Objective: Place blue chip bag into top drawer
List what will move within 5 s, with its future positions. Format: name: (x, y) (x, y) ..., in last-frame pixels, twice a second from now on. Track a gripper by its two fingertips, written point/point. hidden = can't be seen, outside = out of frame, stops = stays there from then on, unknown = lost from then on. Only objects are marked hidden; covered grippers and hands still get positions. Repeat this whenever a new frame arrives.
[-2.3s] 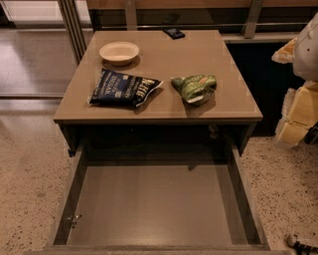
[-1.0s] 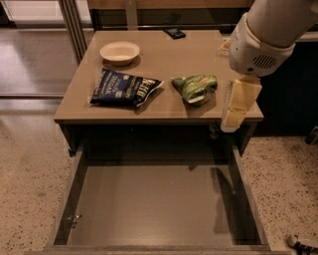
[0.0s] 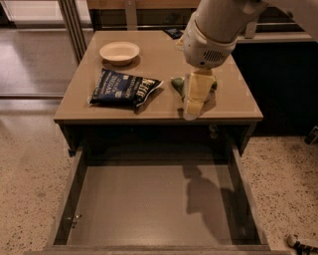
robot gripper: (176, 45)/(190, 118) (160, 45)/(176, 115) (145, 46)/(162, 112) (127, 50)/(147, 111) (115, 56)/(137, 114) (108, 63)/(130, 120) (108, 73)/(128, 123) (112, 87)/(122, 113) (115, 96)/(118, 102) stops

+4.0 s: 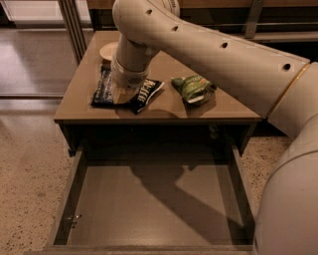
blue chip bag: (126, 90) (126, 90) (126, 90) (125, 89) (124, 87) (124, 87) (124, 87) (124, 87) (123, 83) (122, 82) (121, 81)
robot gripper: (115, 96)/(118, 102) (115, 96)/(118, 103) (115, 96)/(119, 104) (113, 89)/(122, 110) (107, 68)/(129, 126) (107, 69)/(131, 125) (110, 64)/(135, 118) (113, 70)/(133, 113) (118, 82)/(128, 104) (121, 89)/(126, 98) (122, 91)/(125, 96)

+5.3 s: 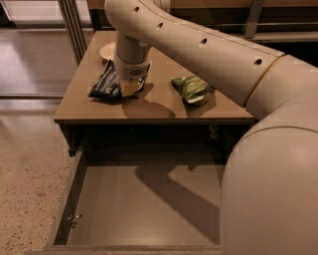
blue chip bag: (121, 81) (123, 82) (126, 83) (129, 90) (131, 98) (132, 108) (131, 122) (132, 138) (137, 155) (142, 168) (145, 177)
robot gripper: (123, 91)/(125, 95) (124, 83)/(127, 89) (125, 75)/(129, 82) (130, 80)/(135, 88) (135, 86)/(140, 95) (139, 95)/(144, 104) (140, 109)/(144, 119) (141, 127)/(145, 137) (144, 147)/(150, 156) (148, 161)/(154, 170) (150, 170)/(155, 179)

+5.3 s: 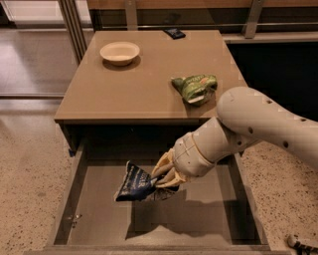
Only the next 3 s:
blue chip bag: (147, 183) (149, 188) (151, 193) (151, 201) (151, 204) (151, 205) (152, 209)
robot gripper: (152, 177)/(156, 185) (153, 182)/(157, 190) (155, 186)/(158, 194) (152, 194)/(156, 202) (151, 196)/(155, 205) (151, 189)/(161, 213) (149, 167)/(175, 233)

